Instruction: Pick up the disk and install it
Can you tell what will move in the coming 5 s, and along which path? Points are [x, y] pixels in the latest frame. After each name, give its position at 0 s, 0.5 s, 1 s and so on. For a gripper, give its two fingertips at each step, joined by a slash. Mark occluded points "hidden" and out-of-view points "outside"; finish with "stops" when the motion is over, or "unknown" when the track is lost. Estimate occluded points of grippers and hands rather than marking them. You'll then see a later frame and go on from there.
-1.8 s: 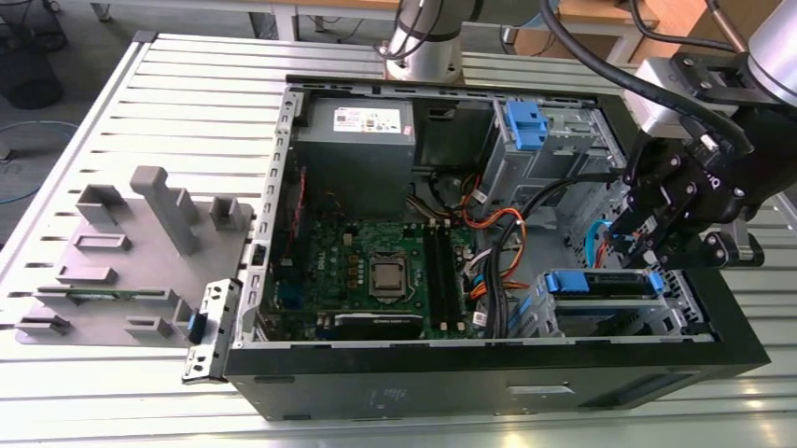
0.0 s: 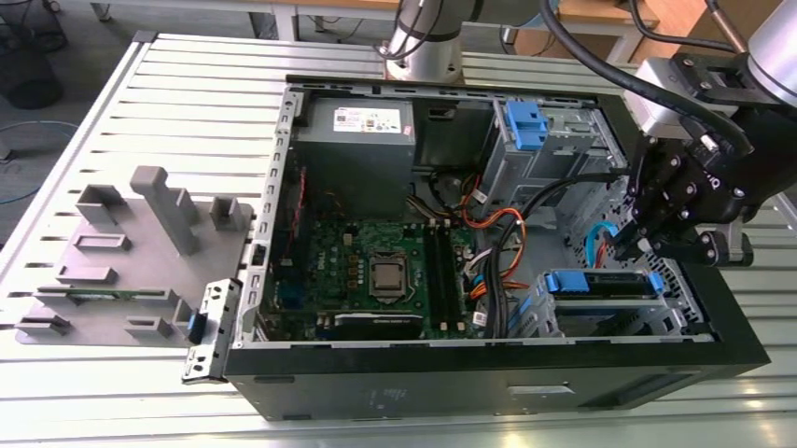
gripper: [623, 245]/[625, 251] [623, 245]/[625, 251] [620, 247]/[623, 253] [619, 250]/[621, 256] [618, 253]/[620, 259] [615, 254]/[617, 260] [615, 254]/[617, 260] [617, 258]/[619, 264] stops

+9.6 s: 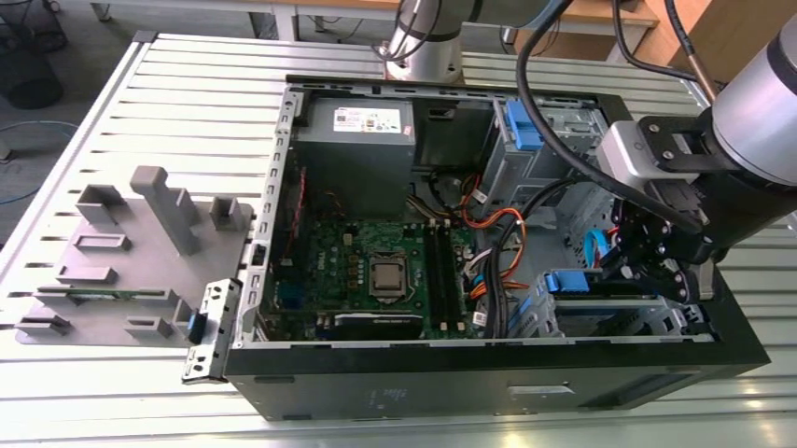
gripper: [610, 267]/[612, 273] [609, 268]/[611, 274] [609, 268]/[611, 274] [608, 267]/[611, 275] [607, 264]/[612, 278] [611, 261]/[615, 274] [618, 254]/[623, 267] [620, 252]/[625, 266] [627, 252]/[632, 266] [633, 252]/[638, 265] [633, 252]/[639, 266]

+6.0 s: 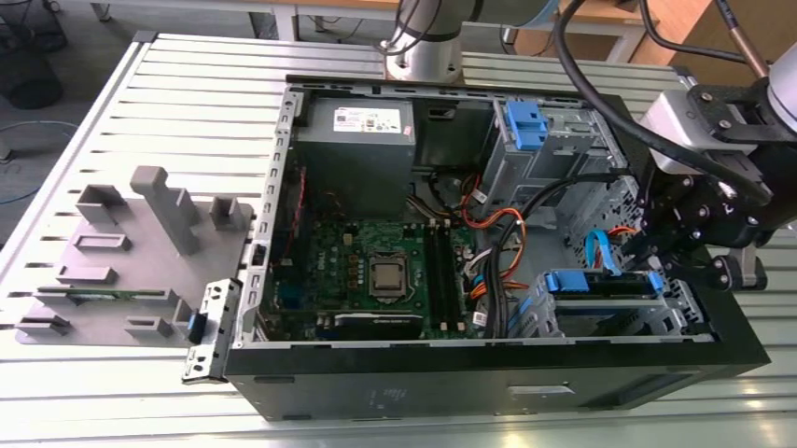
gripper: [630, 252]/[635, 266] [631, 252]/[636, 266] [631, 252]/[636, 266] [632, 251]/[637, 265] [635, 248]/[640, 262] [635, 247]/[640, 261] [632, 242]/[637, 255] [628, 236]/[633, 249] [625, 231]/[630, 244] stops

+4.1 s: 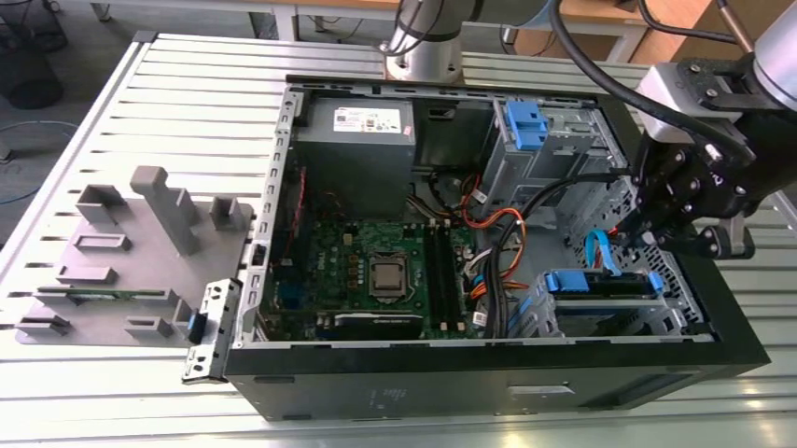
gripper: [625, 230]/[630, 243] [626, 228]/[631, 241] [626, 226]/[630, 238] [626, 226]/[630, 238] [625, 223]/[632, 241] [625, 220]/[635, 244] [634, 220]/[644, 245] [642, 221]/[652, 246] stops

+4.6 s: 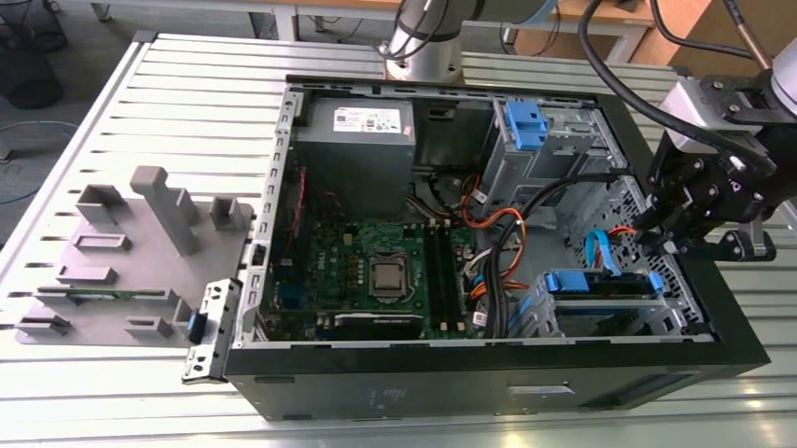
gripper: [641, 227]/[651, 251] [641, 228]/[651, 252] [642, 231]/[649, 248] [644, 236]/[647, 243] [644, 237]/[647, 243] [641, 237]/[644, 243] [634, 237]/[637, 243] [635, 241]/[637, 247] [637, 248]/[639, 254] [640, 255]/[642, 262] [641, 260]/[644, 267]

